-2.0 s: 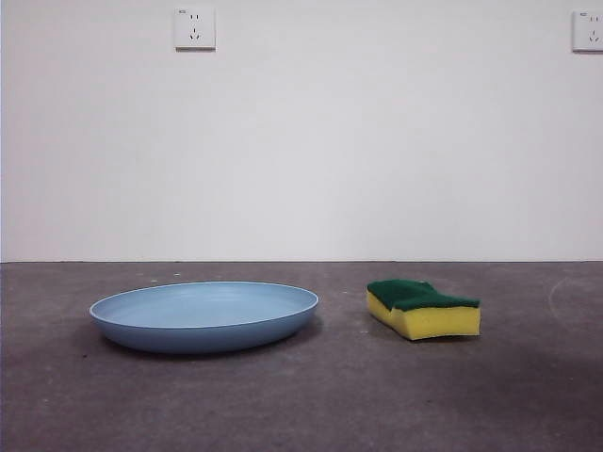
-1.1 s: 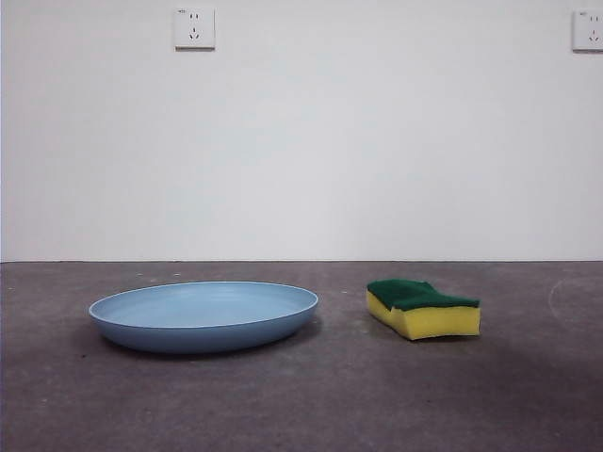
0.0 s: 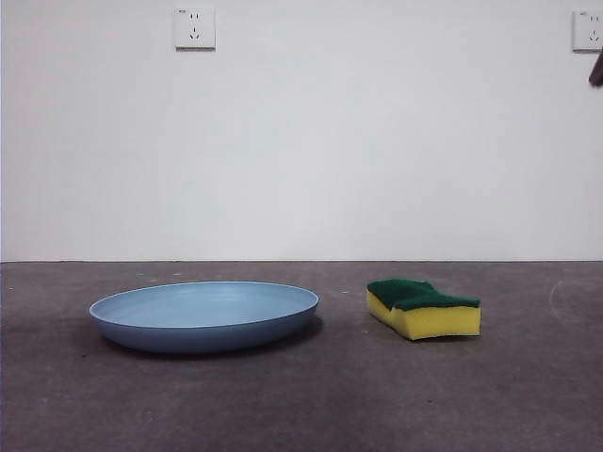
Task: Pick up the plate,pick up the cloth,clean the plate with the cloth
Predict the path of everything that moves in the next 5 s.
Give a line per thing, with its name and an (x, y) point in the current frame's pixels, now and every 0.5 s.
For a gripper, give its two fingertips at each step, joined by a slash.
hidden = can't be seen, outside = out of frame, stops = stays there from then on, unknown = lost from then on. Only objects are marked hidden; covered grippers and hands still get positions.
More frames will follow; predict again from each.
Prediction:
blue plate: (204, 316) (204, 316) (204, 316) (206, 316) (217, 315) (193, 176) (150, 116) (150, 118) (183, 202) (281, 168) (280, 167)
yellow and green sponge: (423, 310) (423, 310) (423, 310) (423, 310) (423, 310) (423, 310) (423, 310) (431, 309) (392, 151) (297, 140) (372, 187)
left gripper: outside (90, 133)/(30, 169) (147, 239)/(80, 263) (151, 301)/(93, 315) (138, 308)/(123, 304) (116, 155)/(100, 152) (68, 93)/(52, 90) (66, 95)/(50, 92) (106, 169)/(90, 165) (191, 150)/(174, 147) (192, 143)/(177, 141)
right gripper: (592, 84)/(601, 108) (557, 112)/(601, 142) (542, 105)/(601, 135) (542, 106)/(601, 135) (541, 105)/(601, 135) (412, 158)/(494, 179) (385, 288)/(460, 289) (407, 314)/(439, 299) (386, 144)/(403, 137) (295, 135)/(310, 132) (360, 185)/(376, 178)

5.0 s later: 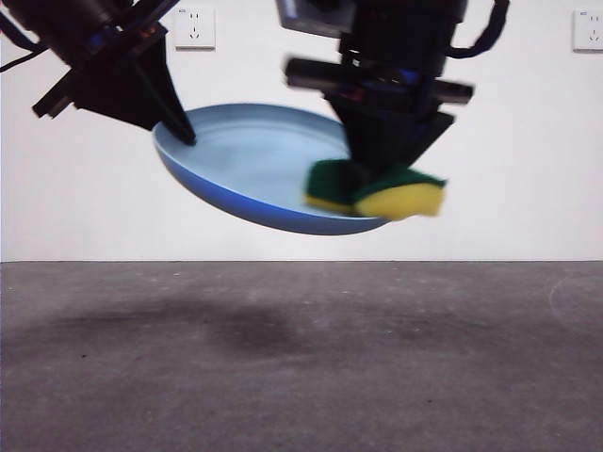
blue plate: (279, 169) (305, 136) (339, 111) (308, 145) (247, 176) (203, 273) (216, 316) stops
yellow and green sponge: (375, 190) (307, 112) (334, 139) (376, 121) (383, 160) (424, 46) hidden (458, 72) (441, 198) (445, 303) (454, 309)
left gripper: (191, 143)/(176, 141) (202, 132)/(185, 134) (237, 106)/(222, 105) (205, 145)/(189, 144) (160, 152)/(146, 147) (127, 239)/(115, 234) (145, 295)/(117, 296) (163, 205)/(110, 220) (119, 58)/(59, 70) (81, 0)/(23, 12) (87, 0)/(29, 16)
right gripper: (363, 188)/(379, 181) (308, 111)/(323, 106) (328, 131)/(346, 126) (367, 124)/(384, 118) (370, 158)/(388, 150) (411, 44)/(428, 37) outside (446, 73)/(462, 64) (431, 197)/(447, 190) (414, 304)/(461, 293) (401, 235)/(483, 227)

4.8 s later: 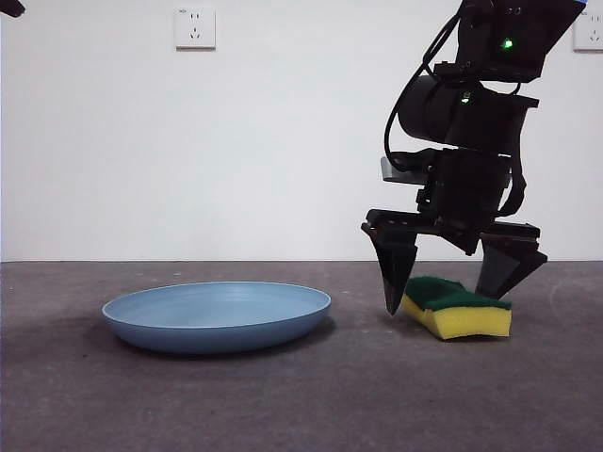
left gripper: (80, 0)/(22, 13) (96, 0)/(38, 20) (108, 0)/(52, 25) outside (27, 78)/(22, 84) (26, 101)/(22, 110) outside outside outside outside outside
right gripper: (392, 314)/(479, 299) (412, 139)/(488, 139) (429, 0)/(495, 11) outside (569, 30)/(573, 37) stops

